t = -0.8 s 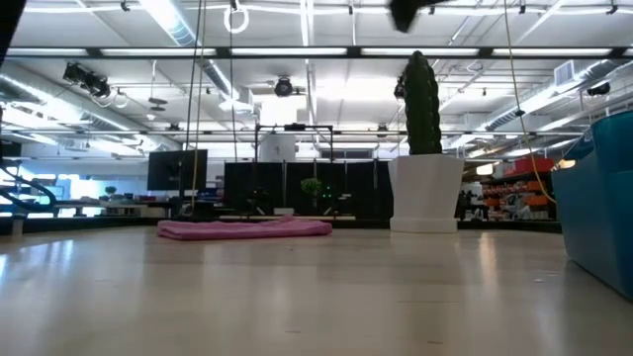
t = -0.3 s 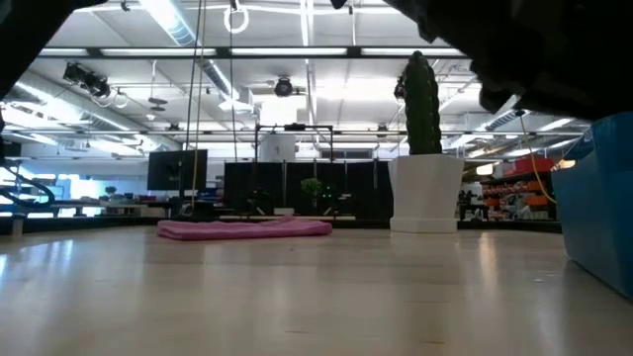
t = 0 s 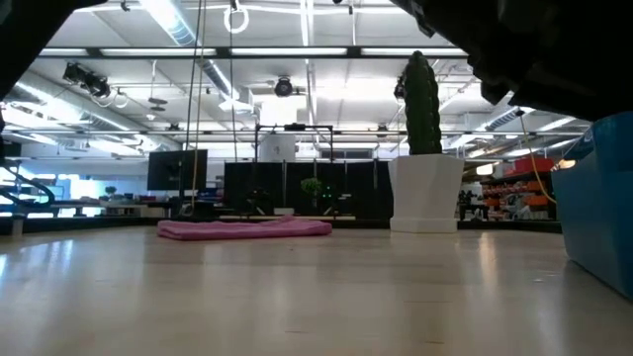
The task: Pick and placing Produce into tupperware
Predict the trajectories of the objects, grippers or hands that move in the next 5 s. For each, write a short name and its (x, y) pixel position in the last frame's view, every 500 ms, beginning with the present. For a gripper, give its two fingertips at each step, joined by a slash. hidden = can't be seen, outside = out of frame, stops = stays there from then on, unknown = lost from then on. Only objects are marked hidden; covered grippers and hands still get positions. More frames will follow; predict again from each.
robot's left gripper: outside (481, 12)/outside outside outside outside outside (138, 29)/(126, 7) (156, 56)/(146, 37) (158, 76)/(148, 60) (159, 87)/(149, 73) (159, 89)/(149, 76)
robot's right gripper: outside/(512, 1) outside outside outside outside outside outside outside outside outside/(547, 4) (569, 42)/(542, 62)

